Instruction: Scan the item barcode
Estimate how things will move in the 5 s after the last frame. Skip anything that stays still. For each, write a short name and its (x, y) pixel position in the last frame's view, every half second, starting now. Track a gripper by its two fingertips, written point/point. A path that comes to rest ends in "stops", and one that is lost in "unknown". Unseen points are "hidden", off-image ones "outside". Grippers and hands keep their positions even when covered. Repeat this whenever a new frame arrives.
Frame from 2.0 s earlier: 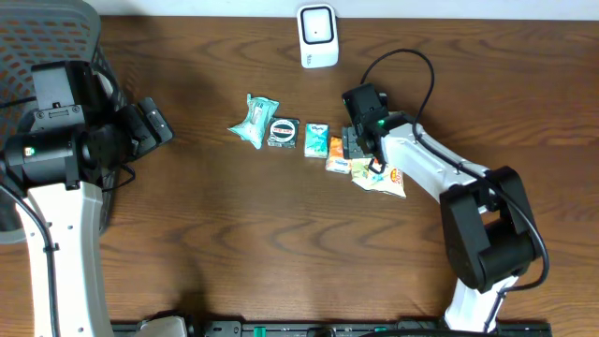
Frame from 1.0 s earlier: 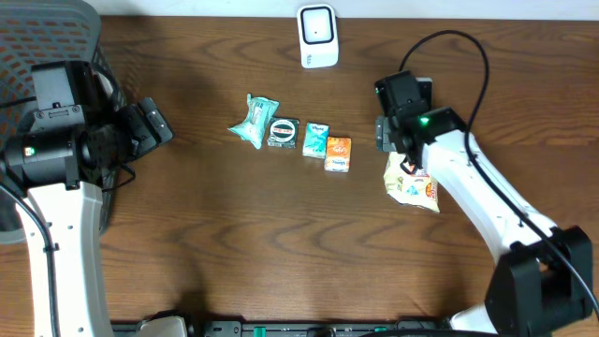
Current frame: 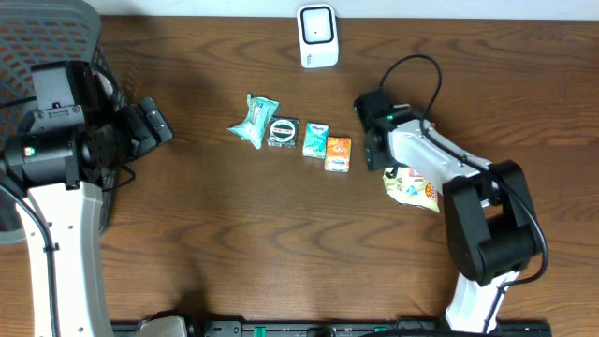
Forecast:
cream snack bag with blue edges: (411, 161) (391, 146) (372, 130) (378, 137) (370, 139) (339, 130) (352, 125) (368, 133) (381, 142) stops
mint green wrapped packet: (255, 121) (255, 121) (255, 121) (255, 121) (250, 119) (241, 114) stops
dark packet with round white logo: (283, 132) (283, 132) (283, 132) (283, 132) (276, 131) (261, 127) stops
teal tissue pack: (316, 140) (316, 140) (316, 140) (316, 140) (306, 140) (283, 140) stops
orange tissue pack: (338, 154) (338, 154) (338, 154) (338, 154) (327, 155) (303, 157) stops
robot's right gripper: (386, 158)/(428, 154) (412, 157)/(415, 156) (366, 126)/(367, 126) (380, 125)/(381, 125) (360, 135)/(360, 136) (338, 122)/(338, 122) (359, 122)/(367, 132) (430, 125)/(449, 133) (418, 115)/(430, 118) (375, 153)/(378, 154) (389, 144)/(397, 145)

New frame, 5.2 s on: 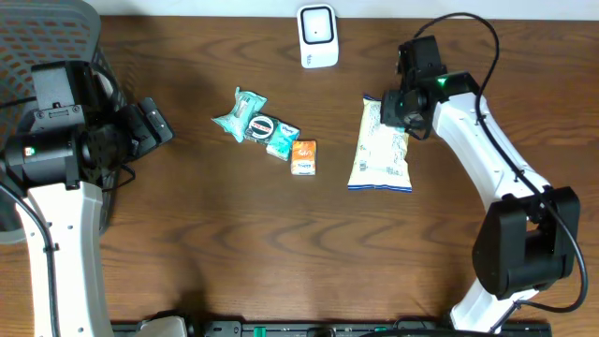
cream snack bag with blue edges: (382, 144) (382, 142) (382, 143) (387, 149) (391, 154) (391, 153) (388, 153) (384, 153) (379, 153) (376, 153) (374, 153)
robot's right gripper: (390, 112)/(399, 113) (381, 122)/(391, 123) (378, 121)/(391, 122) (381, 163)/(393, 163) (383, 140)/(413, 140) (381, 128)/(409, 129) (360, 118)/(387, 120) (389, 144)/(397, 144) (369, 170)/(381, 171) (364, 122)/(379, 122) (356, 131)/(386, 131)

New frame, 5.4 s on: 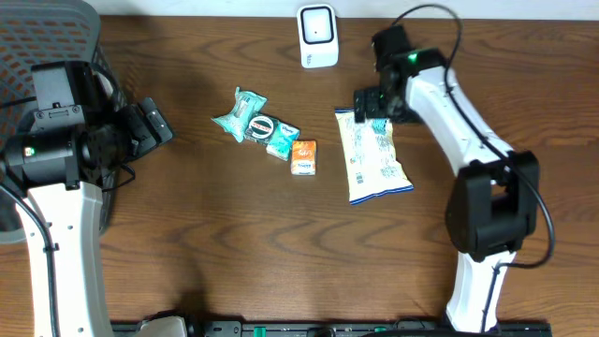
cream snack bag with blue edges: (372, 153) (372, 153) (372, 153) (372, 153) (372, 153) (372, 153) (369, 153) (358, 153) (347, 154) (346, 157) (352, 163)
robot's right gripper: (363, 113)/(407, 114) (417, 107)/(462, 116) (430, 109)/(474, 120) (430, 113)/(472, 120) (404, 111)/(441, 117) (386, 129)/(418, 136) (358, 145)/(384, 152) (362, 156)/(362, 156) (359, 140)/(359, 140) (352, 124)/(352, 124) (370, 133)/(399, 135)

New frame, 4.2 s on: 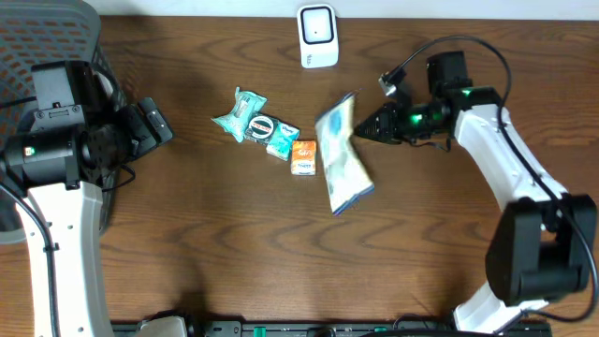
cream snack bag with blue edges: (343, 154) (348, 160) (352, 163) (352, 163) (352, 163) (352, 163) (352, 163) (352, 163) (350, 164) (347, 164) (351, 146)
robot's right gripper: (354, 131)/(354, 131) (353, 129)/(368, 132) (370, 133)/(403, 135) (359, 151)/(391, 156) (354, 152)/(387, 156) (352, 154)/(385, 157) (353, 154)/(388, 157) (352, 153)/(386, 155) (337, 161)/(361, 161) (343, 164)/(343, 164) (344, 145)/(344, 145)

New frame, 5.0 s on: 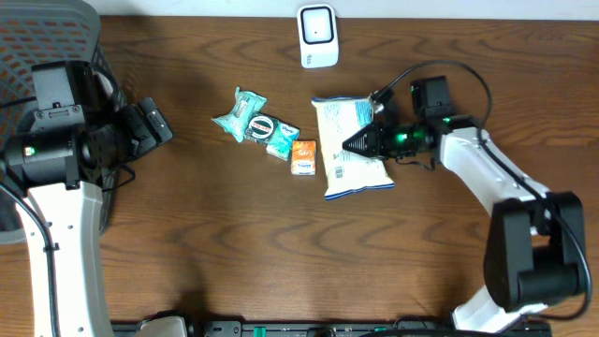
cream snack bag with blue edges: (351, 146) (344, 145) (342, 144) (339, 134) (339, 120) (347, 110) (349, 101) stops
robot's right gripper: (344, 145)/(344, 145) (339, 144)/(339, 144) (336, 144)/(336, 144) (333, 137)/(333, 137) (333, 120)/(333, 120) (342, 106)/(342, 106) (343, 108)/(343, 108) (337, 98)/(337, 98) (337, 99)/(337, 99) (337, 99)/(337, 99) (337, 104)/(337, 104)

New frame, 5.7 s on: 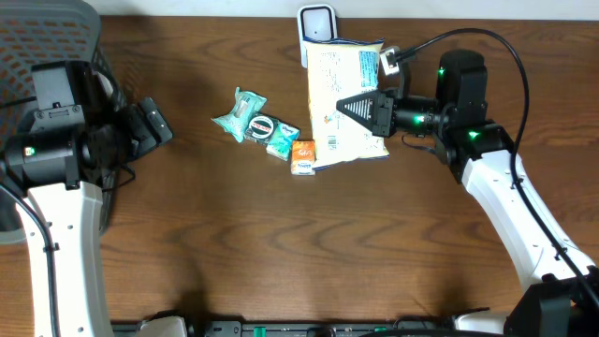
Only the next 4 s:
cream snack bag with blue edges: (346, 102) (344, 103) (360, 113) (380, 123) (391, 132) (382, 154) stops
robot's right gripper: (338, 105)/(338, 105) (338, 105)/(338, 105) (340, 113)/(340, 113) (414, 116)/(414, 116) (401, 144)/(411, 138) (340, 151)/(360, 138) (380, 124)/(413, 120) (381, 134)/(410, 134) (378, 144)/(408, 145)

